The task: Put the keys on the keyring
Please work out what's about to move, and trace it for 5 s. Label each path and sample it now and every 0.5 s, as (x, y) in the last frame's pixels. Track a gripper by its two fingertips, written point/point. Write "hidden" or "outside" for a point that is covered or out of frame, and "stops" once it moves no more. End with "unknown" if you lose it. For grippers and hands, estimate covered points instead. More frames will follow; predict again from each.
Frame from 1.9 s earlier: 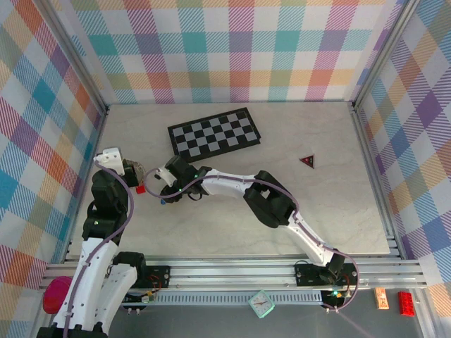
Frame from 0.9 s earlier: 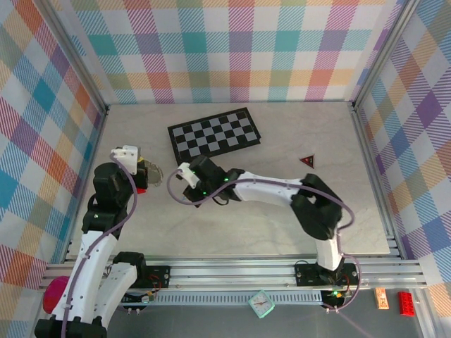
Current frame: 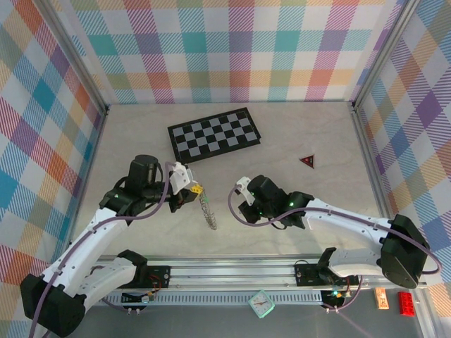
metal keyring disc with small rings: (206, 208) (209, 206) (213, 208) (214, 206) stops
key with blue tag: hidden (242, 218) (240, 205) hidden hidden hidden hidden hidden hidden (241, 199) (242, 189)
robot's left gripper: (202, 190)/(202, 191) (208, 200)/(208, 200) (211, 198)/(211, 198) (212, 196)/(212, 196) stops
robot's right gripper: (241, 207)/(241, 207) (243, 212)/(243, 212) (242, 204)/(242, 204) (239, 201)/(240, 201) (239, 203)/(242, 202) (240, 203)/(242, 203) (240, 203)/(241, 202) (240, 203)/(241, 202) (240, 202)/(240, 202) (244, 194)/(244, 194) (244, 186)/(244, 186)

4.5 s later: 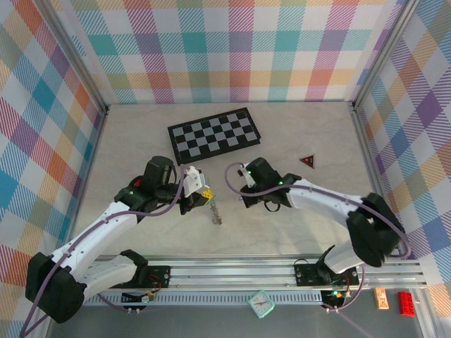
metal keyring disc with small rings: (214, 207) (216, 206) (221, 210) (225, 210) (227, 208) (229, 207) (229, 206) (229, 206) (229, 206) (228, 206) (229, 211)
key with blue tag: (241, 199) (242, 189) (237, 196) hidden hidden (232, 200) (232, 200) (231, 200) (230, 200) (229, 201) (232, 205)
robot's left gripper: (213, 196)/(213, 196) (214, 194)/(214, 194) (219, 195)/(219, 195) (224, 195)/(224, 195) (226, 196)/(226, 196) (228, 195)/(228, 195) (228, 195)/(228, 195) (228, 195)/(228, 195) (227, 194)/(227, 194) (228, 194)/(228, 194) (228, 199)/(228, 199)
robot's right gripper: (244, 194)/(244, 194) (244, 186)/(244, 186) (239, 194)/(239, 194) (237, 193)/(237, 192) (236, 194)/(236, 194) (234, 194)/(234, 193) (233, 193)/(233, 193) (232, 193)/(232, 193) (231, 195)/(231, 195) (230, 197)/(230, 197) (231, 210)/(234, 194)

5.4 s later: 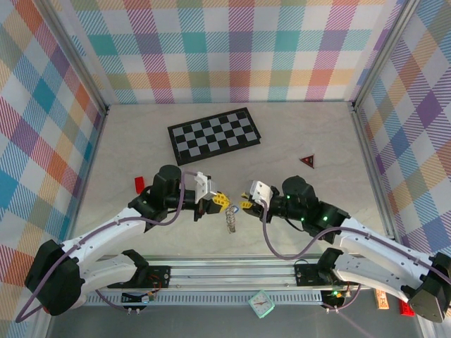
robot's right gripper: (240, 203)/(242, 197) (233, 207)/(234, 200) (236, 205)/(238, 197) (232, 209)/(233, 204) (229, 206)/(229, 205) (229, 206)/(229, 206) (228, 205)/(228, 205) (233, 208)/(235, 199) (234, 206)/(236, 198) (233, 200)/(233, 200) (228, 206)/(229, 201)

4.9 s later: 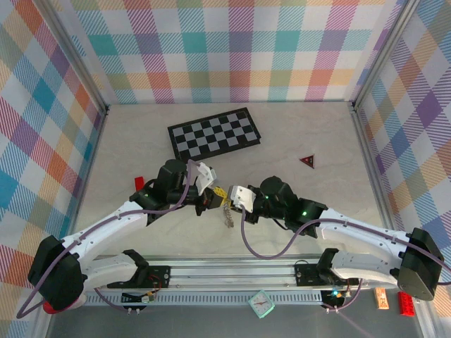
robot's left gripper: (228, 197)/(228, 197) (227, 199)/(227, 199) (228, 203)/(228, 203) (229, 203)/(229, 203) (229, 203)/(229, 203) (226, 200)/(227, 206) (224, 201)/(225, 208) (225, 207)/(225, 207) stops
robot's right gripper: (229, 203)/(229, 203) (240, 199)/(243, 192) (233, 204)/(234, 199) (231, 205)/(232, 200) (229, 205)/(230, 203) (232, 206)/(232, 206) (231, 206)/(231, 205) (227, 207)/(227, 202) (232, 208)/(233, 201) (228, 206)/(229, 203) (236, 207)/(239, 195)

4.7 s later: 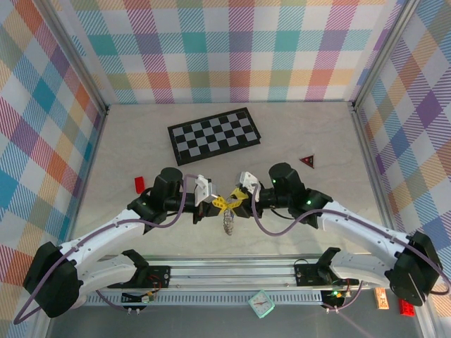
metal keyring disc with small rings: (228, 216) (225, 214) (221, 213) (219, 211) (221, 212) (224, 213) (229, 214) (231, 214) (227, 210) stops
robot's right gripper: (229, 207)/(231, 198) (235, 211)/(237, 201) (233, 211)/(233, 210) (229, 215)/(230, 212) (236, 211)/(238, 205) (231, 206)/(231, 203) (232, 207)/(232, 207) (231, 205)/(231, 205) (228, 206)/(228, 205) (232, 205)/(233, 200) (230, 202)/(230, 202)

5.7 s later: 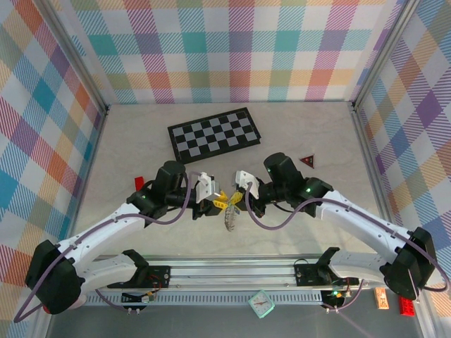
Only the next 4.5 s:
robot's right gripper: (231, 203)/(231, 203) (228, 205)/(228, 205) (236, 214)/(238, 204) (234, 212)/(235, 207) (235, 213)/(237, 202) (234, 211)/(234, 210) (230, 211)/(230, 211) (237, 209)/(238, 204) (230, 205)/(231, 201) (230, 204)/(230, 204)

